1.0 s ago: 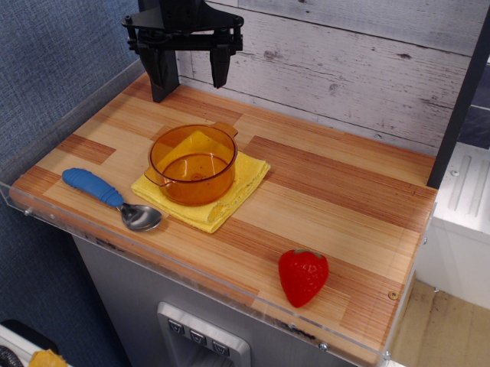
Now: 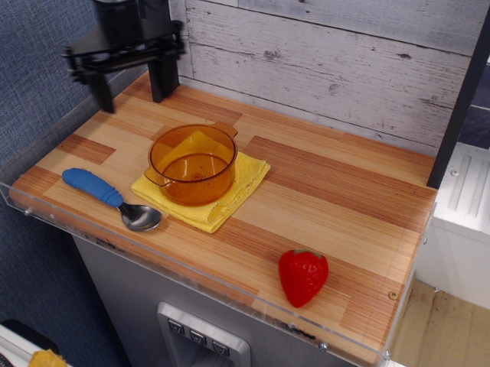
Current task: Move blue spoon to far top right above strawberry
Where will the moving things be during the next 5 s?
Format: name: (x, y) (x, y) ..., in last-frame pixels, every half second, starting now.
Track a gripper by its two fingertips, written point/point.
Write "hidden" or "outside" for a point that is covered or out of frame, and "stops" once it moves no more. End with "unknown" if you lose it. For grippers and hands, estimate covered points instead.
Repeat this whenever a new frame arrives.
blue-handled spoon: (112, 199) (112, 199) (112, 199) (112, 199) (113, 198) (129, 181) (153, 156) (177, 130) (215, 121) (274, 136) (334, 151)
black robot gripper: (109, 112)/(168, 93) (65, 153)/(117, 127) (72, 193)/(113, 159) (80, 202)/(119, 167) (87, 205)/(115, 177) (102, 187)/(122, 166) (125, 160)/(145, 139) (147, 134)/(168, 112) (185, 123)/(207, 102) (246, 136)/(268, 117) (306, 149)/(329, 133)

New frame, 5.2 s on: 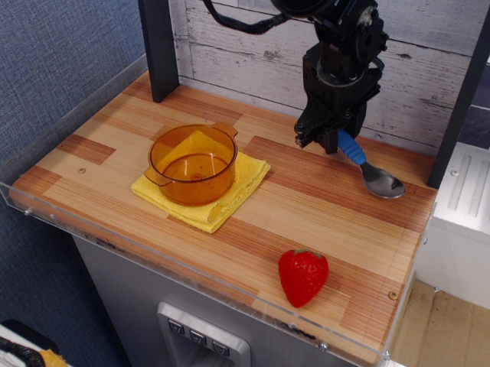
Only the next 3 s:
blue-handled spoon: (358, 157) (356, 164) stops
black robot gripper: (331, 154)/(353, 139) (331, 163)/(354, 149) (319, 155)/(354, 132) (302, 131)/(349, 105) (313, 135)/(370, 125) (330, 149)/(397, 157) (341, 158)/(413, 177)

